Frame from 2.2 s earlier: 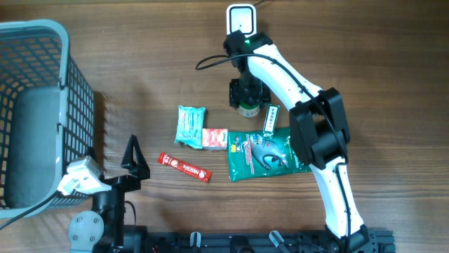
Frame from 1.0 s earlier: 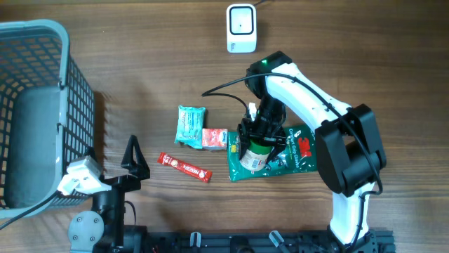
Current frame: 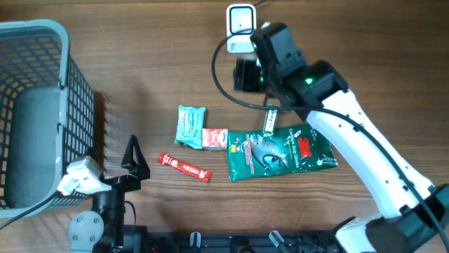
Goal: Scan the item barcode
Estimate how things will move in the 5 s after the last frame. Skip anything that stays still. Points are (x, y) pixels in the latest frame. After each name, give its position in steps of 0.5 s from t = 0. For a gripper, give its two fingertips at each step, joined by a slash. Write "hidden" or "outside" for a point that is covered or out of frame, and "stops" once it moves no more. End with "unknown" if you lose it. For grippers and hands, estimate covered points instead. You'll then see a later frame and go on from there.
small white jar with green lid: hidden hidden hidden hidden (435, 90) (442, 131) stops
robot's right gripper: (236, 70)/(261, 72) (230, 2)/(254, 5) (237, 5)/(260, 6) (293, 10)/(318, 11) (428, 70)/(447, 87) (443, 112)/outside (407, 78)/(420, 113) (251, 105)/(286, 114) (262, 120)/(283, 120) (274, 128)/(288, 127) (279, 133)/(286, 132)

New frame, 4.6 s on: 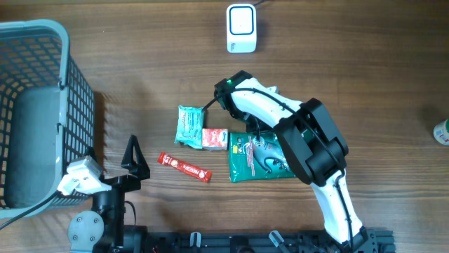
slim green and white gum pack: hidden hidden hidden (292, 65) hidden hidden (240, 15) (262, 26) (345, 65) (429, 105) (429, 105)
robot's right gripper: (275, 129)/(288, 128) (281, 132)/(287, 131) (298, 88)/(302, 85) (299, 65)/(300, 62) (294, 46)/(298, 44) (241, 35)/(245, 34) (236, 26)/(238, 27) (250, 36)/(253, 37) (406, 82)/(409, 85) (416, 60)/(442, 86) (243, 99)/(276, 100)

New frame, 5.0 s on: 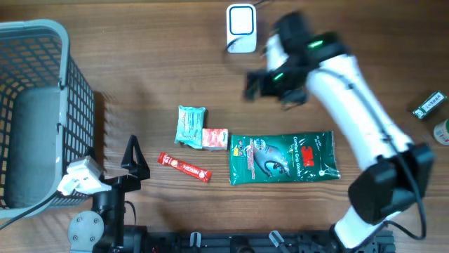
small pink packet: (215, 138) (215, 138) (216, 136) (228, 116) (231, 112) hidden (239, 108) stops
robot's left gripper: (95, 147)/(132, 137) (95, 147)/(132, 137) (95, 147)/(132, 137) (95, 147)/(132, 137) (95, 147)/(132, 137) (100, 154)/(136, 144) (110, 182)/(145, 170) (109, 182)/(144, 170) (110, 150)/(144, 141) (119, 149)/(151, 141) (119, 149)/(151, 141)
robot's right gripper: (243, 99)/(276, 100) (208, 142)/(231, 138) (216, 148)/(219, 148) (240, 117)/(261, 102) (217, 95)/(217, 95) (222, 115)/(222, 115) (260, 115)/(260, 115) (254, 99)/(255, 99) (245, 116)/(277, 107) (241, 104)/(266, 109) (241, 107)/(255, 130)

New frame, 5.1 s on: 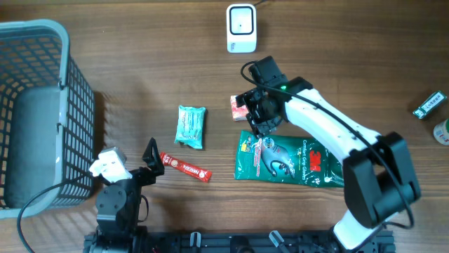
small pink packet: (240, 108) (241, 108) (242, 105) (249, 133) (243, 145) (265, 80) (260, 25) (250, 10) hidden hidden (416, 89)
robot's right gripper: (239, 107)/(251, 130) (241, 111)/(245, 122) (246, 110)/(247, 111) (258, 141)/(258, 142) (253, 152)/(254, 152) (275, 103)/(276, 103) (262, 28)/(262, 28) (250, 20)/(251, 20) (344, 33)/(345, 34) (413, 81)/(425, 92) (305, 68)/(323, 94)

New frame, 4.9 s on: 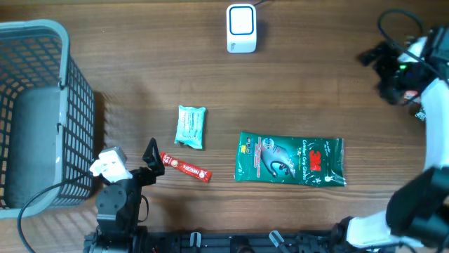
teal wipes packet: (190, 126) (190, 126) (194, 126) (211, 126) (225, 126) (225, 126) (226, 126) (226, 126) (226, 126) (228, 126) (233, 120)
green 3M gloves package: (289, 160) (289, 160) (289, 160) (289, 160) (290, 160) (297, 165) (303, 169) stops
robot's right gripper: (347, 58)/(364, 85) (193, 130)/(222, 144) (180, 122)/(196, 147) (191, 138)/(191, 139) (236, 131)/(236, 131) (227, 118)/(243, 122) (236, 128)/(236, 128) (245, 125)/(246, 125) (251, 126)/(253, 127) (211, 138)/(235, 121) (233, 125)/(240, 121)

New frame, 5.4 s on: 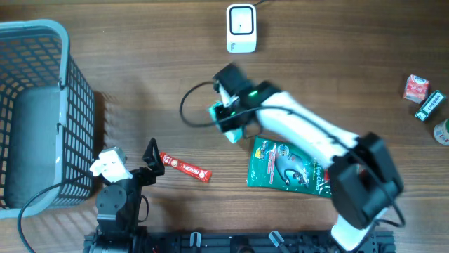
teal wipes packet: (227, 122) (224, 105) (225, 108) (228, 108) (249, 66) (247, 24) (227, 4) (380, 56) (395, 69) (404, 77) (404, 77)
robot's right gripper: (222, 122)/(223, 122) (230, 104)/(230, 104) (230, 105)/(230, 106) (223, 95)/(224, 96) (260, 76)/(261, 76) (237, 25)/(239, 24) (235, 16)/(236, 16) (323, 28)/(325, 28) (405, 61)/(423, 74) (308, 35)/(343, 48) (219, 149)/(245, 137)

